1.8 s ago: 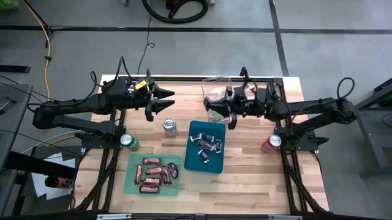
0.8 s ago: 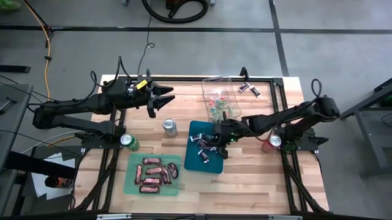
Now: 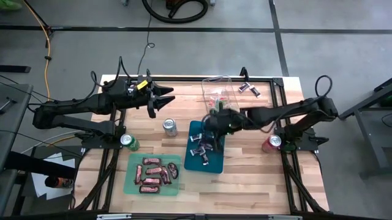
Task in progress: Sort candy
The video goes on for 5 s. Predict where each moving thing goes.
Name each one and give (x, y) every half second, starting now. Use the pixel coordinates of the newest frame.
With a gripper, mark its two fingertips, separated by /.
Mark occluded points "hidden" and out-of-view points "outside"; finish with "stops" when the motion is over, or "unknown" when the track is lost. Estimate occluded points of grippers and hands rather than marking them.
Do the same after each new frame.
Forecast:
small brown and silver candy bar: hidden hidden hidden hidden (133, 97) (133, 97) (132, 98) (131, 103) (132, 107) (133, 106) (134, 102)
robot's left gripper: (173, 90)/(175, 96) (174, 92)/(175, 99) (177, 103)/(178, 109) (170, 94)/(174, 98) (133, 87)/(141, 88) (133, 99)/(140, 99) (130, 94)/(134, 93) (132, 95)/(132, 95) (137, 102)/(137, 102) (153, 115)/(153, 115) (142, 93)/(142, 93)
robot's right gripper: (200, 142)/(199, 131) (207, 118)/(207, 110) (219, 114)/(219, 111) (218, 109)/(218, 106) (216, 91)/(217, 89) (220, 80)/(221, 79) stops

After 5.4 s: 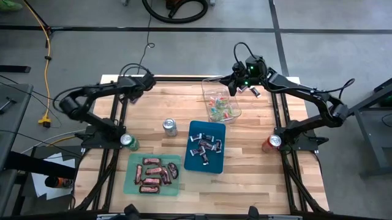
small brown and silver candy bar: (135, 99) (130, 102) (138, 107) (157, 111) (157, 111) (157, 111) (157, 111) (161, 106) (170, 94) (186, 99) (205, 118)
robot's left gripper: (135, 92)/(135, 92) (136, 99)/(136, 99) (151, 106)/(151, 106) (162, 97)/(162, 97) (158, 94)/(161, 96) (150, 108)/(156, 112) (151, 107)/(157, 112) (154, 110)/(156, 112) (162, 96)/(162, 96) (184, 102)/(184, 102) (204, 123)/(204, 123)
robot's right gripper: (220, 82)/(221, 80) (220, 83)/(221, 81) (220, 82)/(221, 81) (220, 82)/(221, 80) (220, 83)/(221, 81) (220, 83)/(221, 81) (221, 81)/(222, 80) (221, 82)/(222, 80) (221, 80)/(222, 79) (224, 85)/(223, 83) (226, 104)/(225, 101)

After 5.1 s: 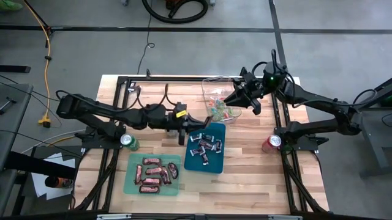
small brown and silver candy bar: (208, 121) (211, 135) (214, 153) (214, 155) (213, 150) stops
robot's left gripper: (205, 124)/(205, 124) (204, 136)/(204, 136) (210, 154)/(210, 154) (212, 152)/(212, 152) (211, 149)/(211, 149) (209, 143)/(207, 148) (194, 95)/(194, 101) (178, 98)/(178, 102) (176, 100)/(176, 105) (175, 100)/(174, 105) (173, 99)/(172, 104)
robot's right gripper: (226, 104)/(225, 102) (226, 95)/(225, 92) (225, 95)/(223, 93) (224, 96)/(223, 94) (224, 96)/(222, 94) (224, 95)/(222, 93) (222, 91)/(222, 89) (222, 90)/(221, 88) (222, 90)/(221, 88) (219, 93)/(219, 91) (236, 62)/(239, 62)

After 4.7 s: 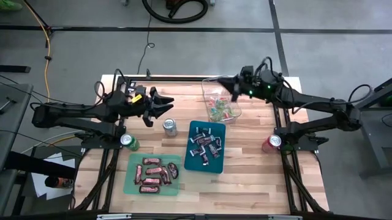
small brown and silver candy bar: hidden (244, 87) (244, 87) (243, 87) (243, 86) (244, 87) (243, 91) (241, 99) (239, 104) stops
robot's left gripper: (174, 100)/(173, 105) (172, 93)/(172, 98) (171, 91)/(171, 95) (171, 92)/(172, 96) (172, 93)/(173, 97) (172, 93)/(173, 97) (172, 93)/(173, 97) (172, 93)/(173, 97) (172, 93)/(172, 97) (171, 91)/(172, 95) (171, 90)/(172, 94)
robot's right gripper: (217, 81)/(218, 79) (246, 70)/(249, 70) (240, 85)/(242, 86) (242, 86)/(245, 87) (242, 87)/(244, 88) (243, 90)/(243, 90) (239, 82)/(239, 82) (238, 91)/(238, 91) (246, 100)/(250, 102) (238, 100)/(239, 100) (240, 104)/(240, 104)

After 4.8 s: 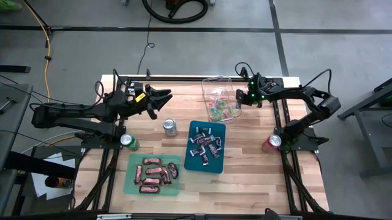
small brown and silver candy bar: (239, 104) (242, 106) (246, 107) (249, 109) (249, 109) (251, 109) (248, 112) (233, 120) (218, 129) hidden hidden
robot's left gripper: (171, 91)/(172, 95) (171, 89)/(172, 93) (171, 90)/(172, 93) (170, 88)/(171, 92) (170, 88)/(171, 92) (171, 88)/(172, 92) (165, 87)/(166, 91) (160, 86)/(161, 91) (164, 95)/(164, 99) (163, 92)/(164, 96) (163, 91)/(163, 95)
robot's right gripper: (238, 102)/(238, 102) (248, 107)/(248, 107) (249, 107)/(249, 107) (248, 101)/(251, 100) (246, 104)/(254, 104) (248, 108)/(254, 108) (256, 101)/(256, 101) (243, 88)/(243, 88) (217, 118)/(217, 118) (214, 144)/(214, 144) (209, 156)/(209, 156)

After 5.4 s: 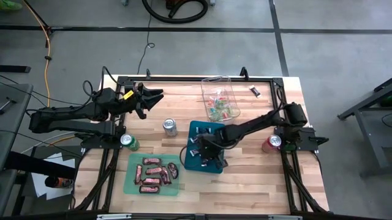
small brown and silver candy bar: hidden hidden hidden hidden hidden hidden (135, 89) (135, 89) (135, 89) (135, 89) (140, 82)
robot's left gripper: (163, 91)/(163, 95) (163, 92)/(163, 96) (163, 92)/(164, 96) (164, 94)/(164, 98) (170, 90)/(172, 93) (149, 83)/(155, 84) (138, 95)/(143, 95) (138, 85)/(143, 87) (135, 86)/(139, 89) (137, 90)/(140, 93) (140, 81)/(140, 81)
robot's right gripper: (209, 158)/(208, 157) (214, 156)/(212, 148) (219, 127)/(219, 118) (223, 117)/(223, 116) (226, 114)/(226, 114) (227, 99)/(227, 99) (228, 87)/(228, 87) (219, 87)/(219, 87) stops

